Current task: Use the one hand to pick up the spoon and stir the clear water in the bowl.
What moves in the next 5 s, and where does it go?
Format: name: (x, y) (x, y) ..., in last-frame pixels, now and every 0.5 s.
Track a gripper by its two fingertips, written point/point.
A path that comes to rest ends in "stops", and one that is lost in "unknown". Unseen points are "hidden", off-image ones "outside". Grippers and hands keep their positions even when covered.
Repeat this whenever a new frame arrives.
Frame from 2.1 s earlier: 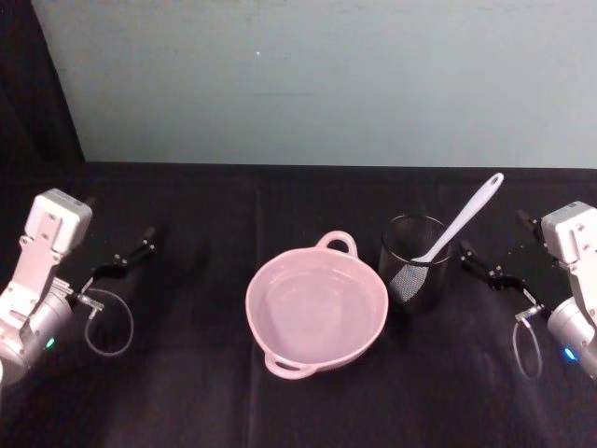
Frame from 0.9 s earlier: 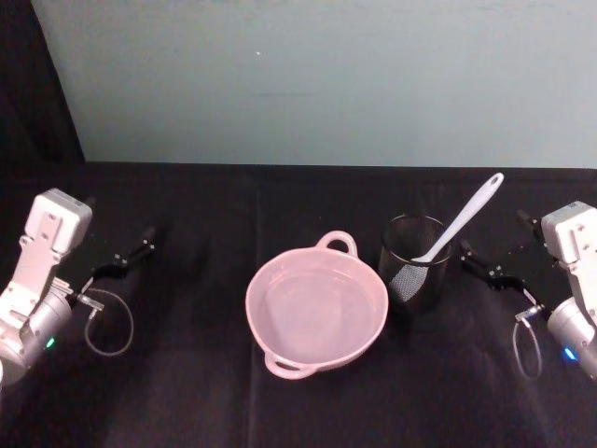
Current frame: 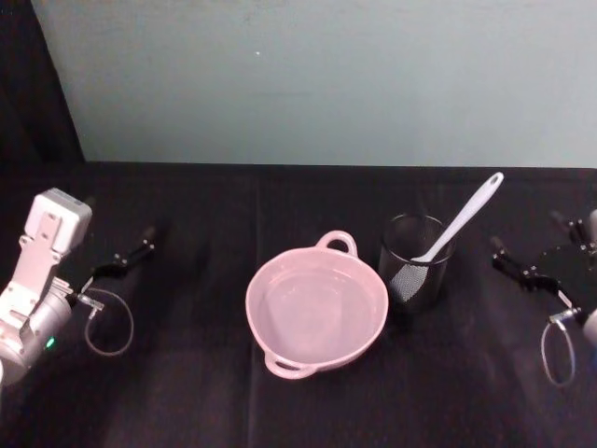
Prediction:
white silicone spoon: (446, 237) (446, 237) (446, 237) (446, 237) (446, 237) (446, 237) (446, 237) (445, 237) (446, 233) (448, 198) (449, 155)
robot's right gripper: (497, 246)/(554, 222) (487, 236)/(533, 232) (472, 201)/(501, 214) (459, 193)/(488, 208) (453, 197)/(485, 208) (450, 198)/(482, 208) (456, 199)/(477, 206) (465, 203)/(471, 205) (466, 202)/(471, 203) (474, 161)/(480, 160) (462, 113)/(469, 111)

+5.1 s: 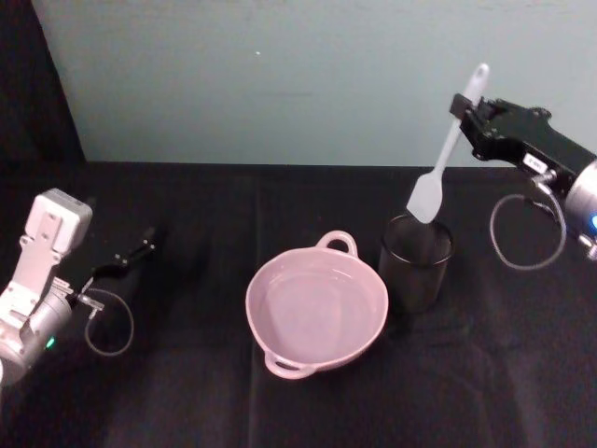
white silicone spoon: (449, 147) (370, 156) (314, 194) (297, 226) (297, 232) (297, 232) (293, 237) (286, 256) (308, 246) (330, 235) (333, 230)
robot's right gripper: (455, 107)/(462, 104) (369, 118)/(375, 114) (304, 162)/(310, 157) (290, 200)/(296, 194) (291, 203)/(296, 198) (291, 203)/(296, 198) (284, 211)/(290, 205) (276, 231)/(281, 224) (266, 219)/(271, 212) (318, 201)/(324, 195) (293, 233)/(299, 227)

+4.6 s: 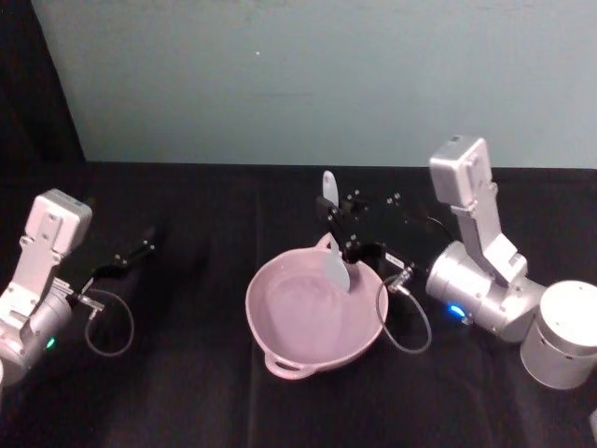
white silicone spoon: (334, 233) (333, 230) (332, 226) (320, 237) (294, 251) (286, 243) (306, 250) (322, 252) (331, 246) (340, 241) (325, 238)
robot's right gripper: (322, 205)/(328, 200) (278, 235)/(284, 229) (287, 197)/(293, 192) (331, 206)/(338, 201) (269, 231)/(275, 225) (292, 195)/(298, 190) (337, 200)/(343, 195) (279, 231)/(285, 225) (294, 203)/(300, 198) (333, 211)/(339, 206) (282, 230)/(288, 224)

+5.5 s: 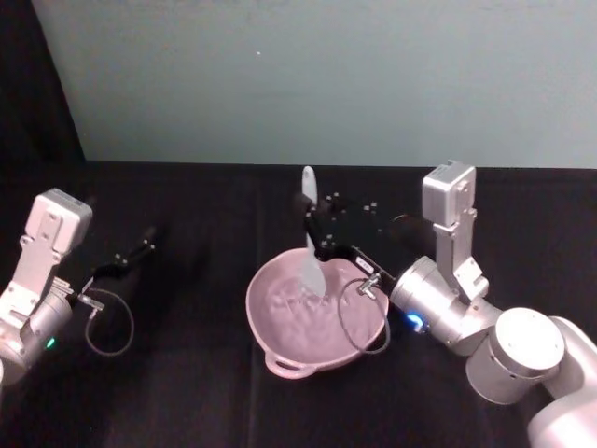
white silicone spoon: (311, 234) (340, 247) (288, 247) (314, 231) (323, 251) (281, 254) (322, 245) (323, 247) (294, 247) (316, 235) (338, 244)
robot's right gripper: (301, 201)/(308, 197) (329, 215)/(336, 210) (269, 218)/(275, 213) (301, 194)/(307, 190) (324, 218)/(331, 213) (272, 220)/(278, 215) (319, 193)/(326, 189) (317, 223)/(324, 218) (267, 214)/(274, 209) (318, 192)/(325, 188) (311, 223)/(317, 217)

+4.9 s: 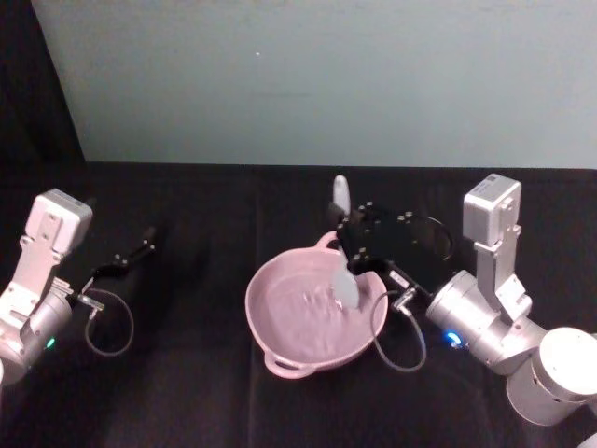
white silicone spoon: (343, 245) (316, 240) (304, 236) (333, 240) (303, 254) (314, 245) (324, 237) (345, 220) (383, 190) (421, 161) (435, 166)
robot's right gripper: (332, 211)/(339, 206) (257, 229)/(263, 223) (293, 196)/(299, 191) (333, 205)/(339, 200) (271, 221)/(277, 215) (270, 197)/(277, 192) (315, 197)/(322, 192) (321, 180)/(328, 176) (361, 125)/(369, 120) (422, 108)/(430, 105) (456, 119)/(463, 118)

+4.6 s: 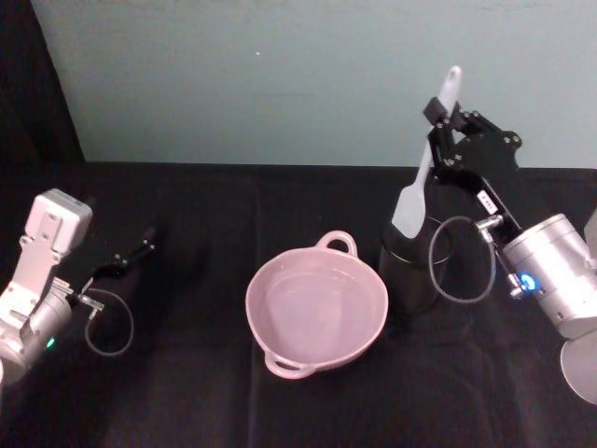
white silicone spoon: (428, 155) (436, 169) (444, 184) (444, 201) (439, 218) (435, 226) (432, 229) (429, 231) (431, 232) (435, 233) (439, 234)
robot's right gripper: (431, 110)/(440, 107) (457, 122)/(464, 121) (462, 135)/(469, 135) (459, 159)/(466, 160) (455, 176)/(461, 177) (450, 185)/(455, 186) (444, 190)/(450, 191) (441, 192)/(447, 192) (437, 189)/(451, 191) (427, 187)/(461, 191) (423, 187)/(466, 192)

